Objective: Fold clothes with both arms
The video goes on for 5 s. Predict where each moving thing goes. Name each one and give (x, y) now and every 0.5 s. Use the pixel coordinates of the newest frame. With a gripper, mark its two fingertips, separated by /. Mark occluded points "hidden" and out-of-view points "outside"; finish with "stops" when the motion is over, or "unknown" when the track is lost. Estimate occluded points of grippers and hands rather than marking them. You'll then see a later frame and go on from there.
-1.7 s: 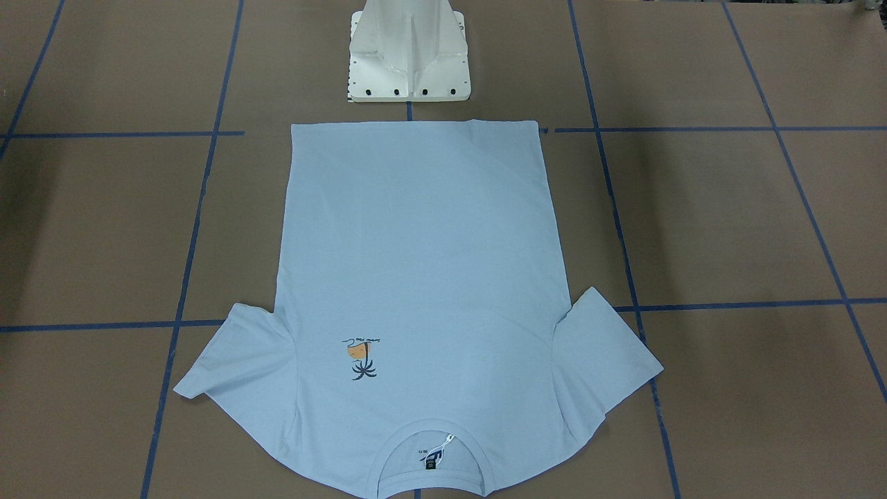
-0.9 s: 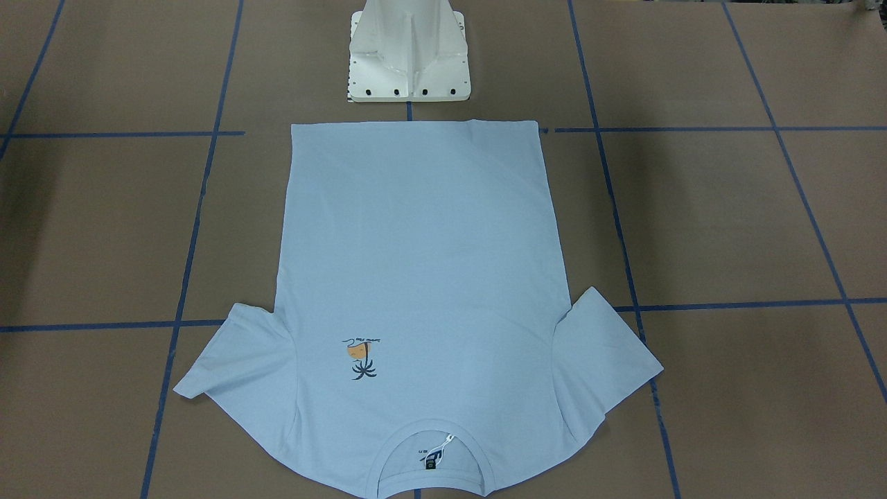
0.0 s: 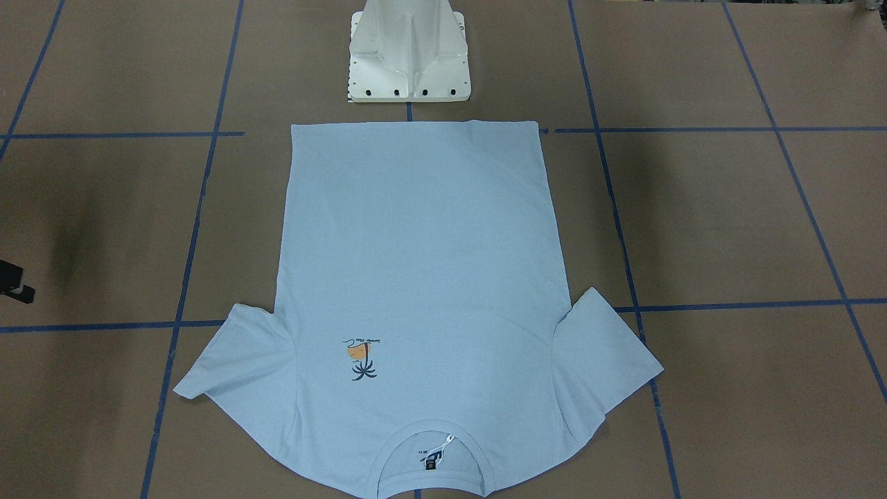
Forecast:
robot's right gripper: (35, 299)/outside (144, 321)/(88, 338) (226, 348)/(172, 362) (220, 363)/(166, 376) (221, 377)/(172, 387) (216, 383)/(176, 391) (211, 385)/(171, 393) (208, 385)/(176, 392) (207, 385)/(177, 391) (197, 388)/(193, 389) (221, 378)/(220, 379)

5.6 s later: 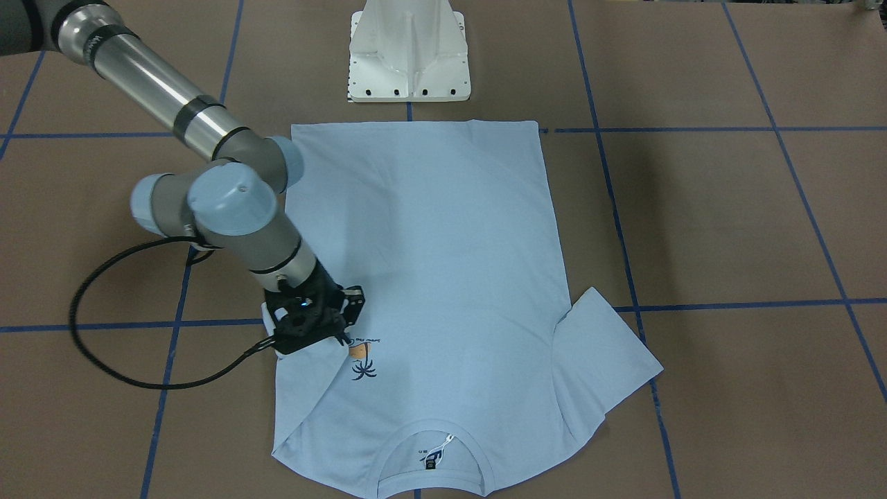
robot's left gripper: outside outside outside outside/(858, 241) (798, 265)/(751, 263) (695, 314)/(651, 321) (678, 351)/(635, 364) (665, 352)/(624, 364) (677, 359)/(637, 369) stops
robot's right gripper: (347, 342)/(346, 342) (397, 367)/(390, 370) (404, 376)/(362, 386) (384, 341)/(326, 352) (291, 288)/(227, 298) (223, 255)/(156, 266) (221, 252)/(155, 263) (224, 251)/(158, 263) stops

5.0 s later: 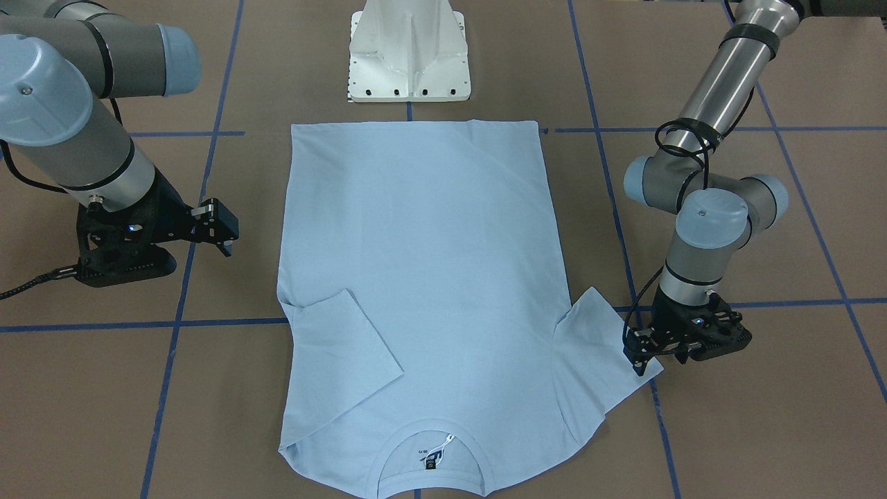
robot's left gripper: (677, 361)/(638, 371) (672, 362)/(636, 371) (661, 366)/(642, 372) (647, 368)/(645, 369) (608, 344)/(607, 344) (526, 377)/(525, 377) (504, 386)/(498, 388) (508, 360)/(461, 372) (557, 279)/(504, 283) (608, 193)/(556, 189) (608, 181)/(556, 176)
robot's right gripper: (228, 251)/(163, 263) (228, 252)/(163, 263) (228, 252)/(162, 264) (226, 254)/(161, 265) (226, 258)/(161, 269) (224, 259)/(159, 270) (224, 261)/(159, 271) (227, 267)/(165, 279) (272, 240)/(219, 248) (319, 158)/(273, 163) (320, 139)/(277, 143)

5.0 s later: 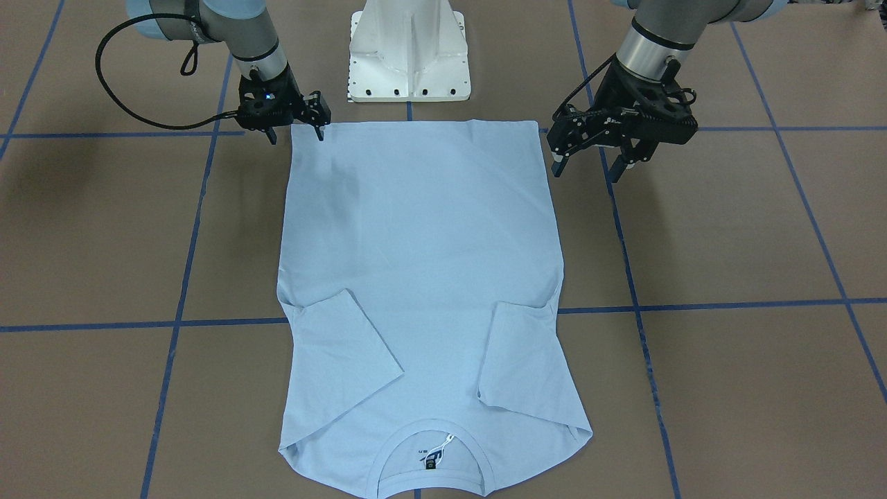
robot's left gripper: (608, 181)/(556, 176) (606, 176)/(553, 168) (606, 175)/(554, 168) (606, 173)/(554, 166) (606, 175)/(554, 168) (567, 159)/(520, 156) (549, 134)/(509, 139) (542, 118)/(505, 125) (546, 122)/(509, 130) stops
robot's right gripper: (320, 139)/(277, 143) (312, 139)/(274, 142) (309, 137)/(281, 139) (307, 135)/(294, 136) (301, 132)/(300, 132) stops

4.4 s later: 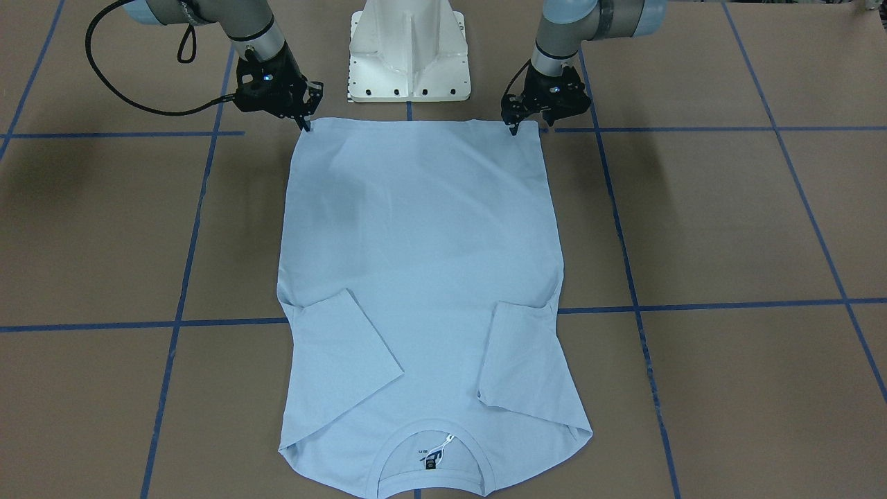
light blue T-shirt: (424, 310) (424, 310) (424, 310) (424, 309) (424, 299) (422, 262) (421, 225) (421, 217) (425, 246) (429, 266) (433, 274)
robot's left gripper: (547, 125)/(512, 133) (542, 126)/(514, 133) (534, 128)/(519, 132) (523, 125)/(521, 125) (523, 105)/(521, 106) (519, 62)/(518, 62) (518, 17)/(517, 17) (532, 42)/(530, 42) (552, 85)/(550, 85) (560, 146)/(558, 146) (584, 198)/(582, 199)
robot's right gripper: (307, 130)/(306, 130) (306, 131)/(305, 131) (306, 131)/(305, 131) (306, 129)/(305, 129) (300, 116)/(299, 116) (284, 76)/(283, 76) (279, 32)/(278, 32) (287, 66)/(286, 66) (293, 130)/(292, 130) (296, 187)/(294, 187) (303, 228)/(302, 228)

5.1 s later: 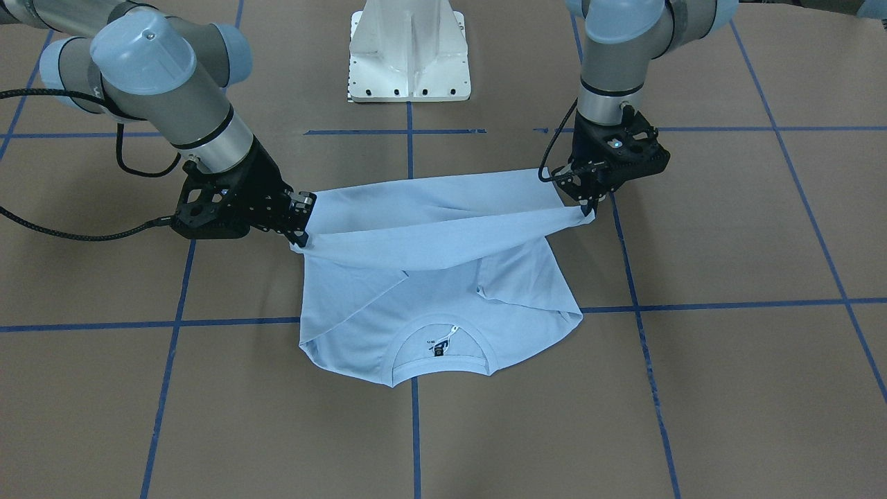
robot's left gripper: (588, 214)/(587, 214) (591, 263)/(590, 263) (598, 291)/(596, 291) (592, 295)/(590, 296) (591, 297)/(590, 298) (598, 295)/(582, 300) (612, 277)/(563, 289) (606, 256)/(555, 265) (605, 246)/(554, 256) stops
robot's right gripper: (304, 243)/(303, 243) (308, 291)/(306, 291) (293, 315)/(291, 315) (296, 320)/(295, 319) (310, 312)/(308, 312) (316, 320)/(302, 318) (328, 278)/(279, 276) (305, 208)/(260, 210) (312, 201)/(267, 204) (316, 214)/(274, 215) (303, 218)/(288, 219)

